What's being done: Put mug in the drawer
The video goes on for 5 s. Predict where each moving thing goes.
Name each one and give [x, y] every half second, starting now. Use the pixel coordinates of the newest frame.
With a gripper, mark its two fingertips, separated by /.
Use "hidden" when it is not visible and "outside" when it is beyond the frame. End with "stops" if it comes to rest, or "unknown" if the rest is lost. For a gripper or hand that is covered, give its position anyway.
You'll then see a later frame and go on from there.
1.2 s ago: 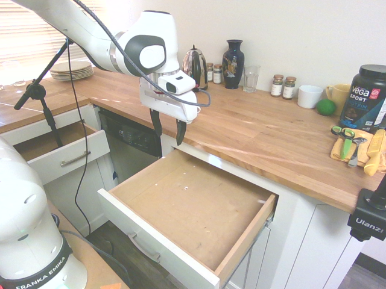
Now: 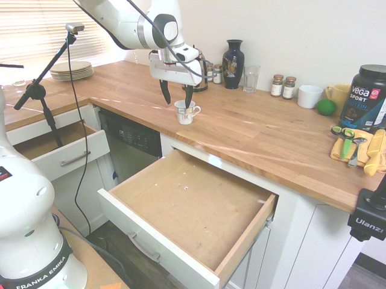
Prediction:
white patterned mug: [186, 112] [186, 112] [187, 112] [189, 111] [190, 111] [190, 111] [192, 111] [193, 110] [194, 107] [192, 111] [191, 114]
gripper: [188, 107]/[171, 103] [192, 102]/[176, 98] [190, 106]/[175, 102] [194, 111]/[179, 108] [193, 113]/[180, 109] [191, 113]/[182, 111] [188, 115]/[186, 114] [188, 114]/[188, 114] [188, 105]/[188, 105] [185, 95]/[185, 95] [183, 96]/[183, 96]

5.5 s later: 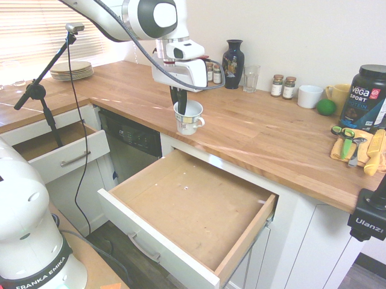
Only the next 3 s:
white patterned mug: [189, 117] [187, 147] [185, 177] [185, 197] [187, 200] [189, 200] [191, 199]
gripper: [183, 116]/[183, 116] [181, 147]/[181, 147] [178, 175]/[178, 175] [177, 193]/[177, 193] [178, 196]/[178, 196] [183, 195]/[183, 195] [184, 193]/[184, 193]

